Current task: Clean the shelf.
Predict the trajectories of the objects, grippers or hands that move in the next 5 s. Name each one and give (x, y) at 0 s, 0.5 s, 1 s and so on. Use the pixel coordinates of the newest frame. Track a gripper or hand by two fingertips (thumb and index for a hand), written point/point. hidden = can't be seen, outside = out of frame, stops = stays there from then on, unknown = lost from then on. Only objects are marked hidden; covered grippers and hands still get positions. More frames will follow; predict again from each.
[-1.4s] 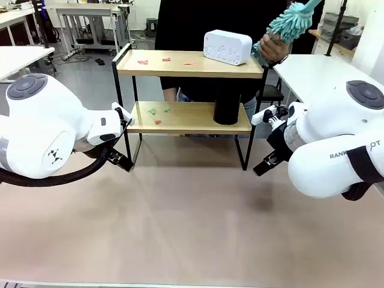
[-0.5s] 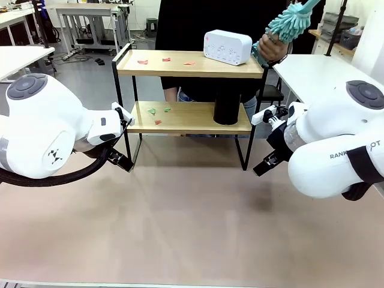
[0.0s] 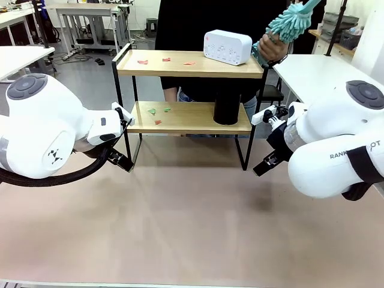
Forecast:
turquoise microfiber duster: (291, 23) (291, 24) (291, 25) (297, 37) (310, 68) (321, 92) (322, 94) (321, 93) stops
hand on the right: (280, 31)/(264, 35) (280, 31)/(264, 35) (281, 32)/(265, 36) (287, 41)/(271, 47) (302, 61)/(286, 76) (315, 78)/(298, 99) (316, 78)/(298, 101) (315, 78)/(298, 100) (315, 76)/(297, 99) (313, 77)/(296, 100) (312, 77)/(295, 100)
robot's left gripper: (133, 179)/(112, 166) (139, 198)/(123, 188) (34, 140)/(37, 151) outside outside outside stops
robot's right gripper: (275, 161)/(254, 174) (276, 190)/(255, 198) (353, 158)/(345, 138) outside outside outside outside outside outside (356, 122)/(367, 82) (335, 127)/(338, 91)

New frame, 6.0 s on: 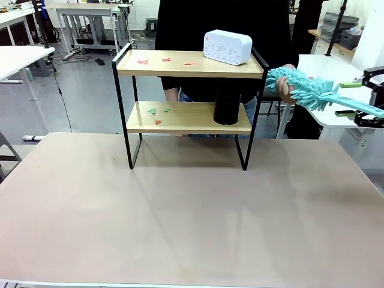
turquoise microfiber duster: (318, 94) (318, 94) (336, 81) (359, 65) (375, 64) (369, 110) (369, 112) (368, 113) (368, 113) (366, 111) (332, 64)
white power strip: (227, 47) (227, 47) (227, 47) (227, 47) (227, 47) (227, 47) (227, 47) (227, 38) (222, 13) (203, 10) (196, 12)
hand on the left: (183, 135)/(178, 143) (183, 135)/(178, 143) (180, 135)/(175, 144) (175, 135)/(171, 144) (170, 136)/(166, 144) (165, 137)/(161, 145) (173, 135)/(169, 143) (179, 133)/(174, 142) (177, 134)/(173, 142) (172, 135)/(167, 143) (166, 135)/(161, 144)
hand on the right: (311, 78)/(294, 101) (310, 78)/(294, 101) (290, 91)/(279, 111) (264, 108)/(261, 122) (243, 122)/(247, 131) (242, 110)/(243, 117) (234, 53)/(222, 45) (231, 23)/(219, 27) (226, 6)/(221, 9) (208, 2)/(204, 6) (201, 2)/(196, 6)
robot's right gripper: (335, 108)/(337, 98) (334, 108)/(335, 100) (335, 107)/(336, 102) (373, 95)/(374, 90) outside outside outside outside outside outside (375, 87)/(372, 85)

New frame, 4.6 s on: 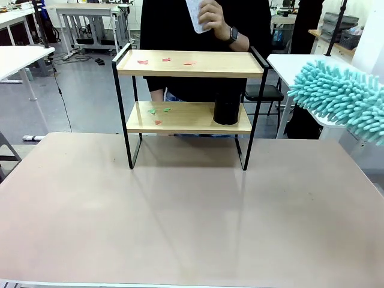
turquoise microfiber duster: (366, 110) (324, 53) (312, 45) (297, 40) (275, 46) (253, 52) (233, 55) (197, 53) (177, 61) (186, 67) (194, 70)
white power strip: (199, 10) (195, 12) (207, 6) (217, 2) (219, 2) (221, 2) stops
red paper scrap: (143, 62) (143, 62) (143, 62) (143, 62) (143, 62) (143, 62) (143, 62) (143, 62) (127, 65) (124, 101) (127, 173)
red paper scrap: (166, 59) (166, 59) (166, 59) (166, 59) (166, 59) (166, 59) (166, 59) (166, 59) (141, 70) (129, 154) (133, 179)
orange paper scrap: (189, 63) (189, 63) (189, 63) (189, 63) (189, 63) (189, 63) (189, 63) (176, 64) (152, 88) (158, 188) (176, 202)
hand on the left: (170, 135)/(166, 143) (164, 136)/(160, 144) (169, 134)/(164, 143) (173, 133)/(168, 141) (175, 133)/(170, 141) (177, 132)/(173, 140) stops
hand on the right: (204, 2)/(199, 6) (200, 2)/(195, 7) (211, 1)/(206, 4) (221, 1)/(215, 2) (223, 1)/(217, 2) (226, 1)/(218, 2) (227, 1)/(220, 2) stops
robot's right gripper: outside (354, 77)/(351, 74) (335, 66)/(332, 64) (320, 64)/(316, 61) (278, 68)/(274, 66) (260, 75)/(255, 74) (248, 75)/(244, 73) (219, 75)/(215, 74) (212, 81)/(209, 80) (240, 84)/(238, 83) (249, 82)/(248, 81)

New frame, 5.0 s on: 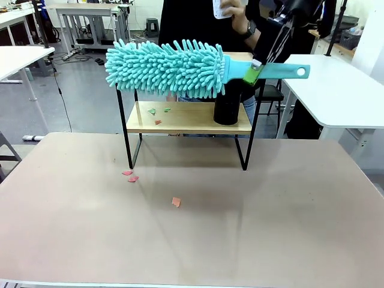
turquoise microfiber duster: (194, 70) (211, 58) (364, 58) (366, 81) (369, 105) (371, 119) (371, 119) (371, 119) (369, 122) (349, 137) (299, 148)
white power strip: (223, 2) (223, 2) (221, 6) (221, 22) (221, 37) (221, 47) stops
black cup: (227, 106) (227, 106) (227, 106) (227, 106) (227, 106) (227, 106) (228, 104) hidden (208, 4) (201, 8) (209, 5)
hand on the left: (179, 132)/(175, 140) (179, 132)/(175, 140) (179, 132)/(175, 140) (179, 132)/(175, 140) (179, 132)/(175, 140) (178, 132)/(174, 140) (177, 132)/(172, 140) (174, 133)/(170, 141) (169, 135)/(165, 143) (166, 135)/(161, 143) (170, 134)/(166, 142)
hand on the right: (227, 1)/(220, 5) (227, 1)/(220, 5) (231, 1)/(225, 5) (221, 33)/(229, 36) (211, 64)/(233, 67) (206, 90)/(245, 96) (214, 90)/(237, 100) (218, 38)/(224, 42) (213, 1)/(204, 7) (205, 1)/(198, 7) (214, 1)/(207, 5)
robot's right gripper: (249, 82)/(248, 81) (275, 72)/(275, 69) outside outside outside outside outside outside outside outside (338, 182)/(337, 178)

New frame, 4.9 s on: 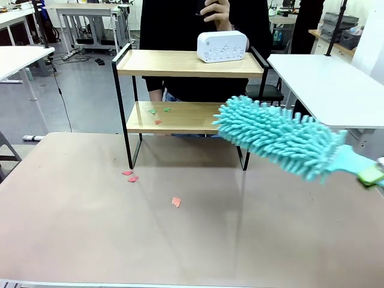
turquoise microfiber duster: (303, 147) (284, 153) (260, 146) (235, 130) (215, 122) (200, 113) (190, 116) (181, 124) (184, 139) (187, 155) (197, 158)
black cup: (207, 5) (219, 5) (227, 4) (224, 4) (221, 3) (221, 3) (221, 4) stops
green paper scrap: (152, 111) (152, 111) (152, 111) (152, 111) (152, 111) (152, 111) (152, 111) (145, 112) (135, 138) (125, 164) (121, 174)
green paper scrap: (167, 109) (167, 109) (167, 109) (167, 109) (167, 109) (167, 109) (167, 109) (148, 114) (139, 137) (129, 161) (125, 170)
orange paper scrap: (158, 122) (158, 122) (158, 122) (158, 122) (158, 122) (158, 122) (158, 122) (155, 122) (151, 144) (146, 165) (144, 173)
hand on the left: (168, 134)/(164, 143) (177, 133)/(173, 141) (183, 132)/(179, 139) stops
hand on the right: (211, 1)/(205, 4) (224, 1)/(216, 8) (232, 1)/(222, 10) (229, 1)/(219, 10) (226, 1)/(215, 9) (226, 1)/(215, 10) (226, 1)/(215, 10) (226, 1)/(218, 5) stops
robot's right gripper: (355, 183)/(354, 178) (328, 187)/(327, 183) (289, 175)/(287, 171) (256, 155)/(253, 152) (230, 148)/(227, 146) (207, 139)/(205, 136) (199, 141)/(196, 139) (196, 151)/(193, 149) (199, 167)/(196, 165) (220, 178)/(219, 175) (243, 174)/(242, 171)

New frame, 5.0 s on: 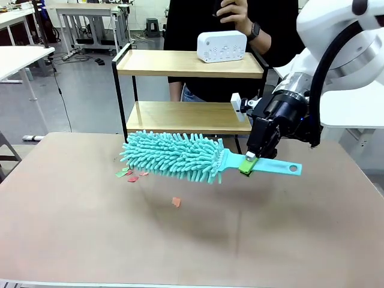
turquoise microfiber duster: (197, 158) (279, 143) (360, 127) (379, 107) (378, 115) (378, 113) (379, 111) (371, 122) (349, 149) (328, 177) (289, 185)
black cup: (223, 5) (222, 10) (220, 15) (215, 86) (217, 97) stops
hand on the left: (184, 131)/(179, 139) (182, 131)/(178, 139) (181, 131)/(177, 139) (180, 131)/(176, 139) (179, 131)/(175, 139) (181, 131)/(177, 139) (183, 131)/(179, 139) (184, 131)/(180, 139) (183, 131)/(179, 139) (182, 131)/(178, 139) (168, 132)/(164, 141)
hand on the right: (229, 1)/(221, 5) (224, 4)/(219, 8) (220, 7)/(217, 11) (210, 76)/(217, 88) (206, 91)/(227, 94) (224, 108)/(239, 113) (243, 125)/(250, 132) (253, 134)/(256, 143) (251, 132)/(253, 142) (248, 130)/(250, 140) (241, 122)/(243, 133)
robot's left gripper: outside outside outside outside outside outside outside outside outside outside/(6, 157) (13, 134)/(37, 167)
robot's right gripper: (243, 174)/(242, 171) (293, 160)/(293, 156) outside outside outside outside outside outside outside outside outside

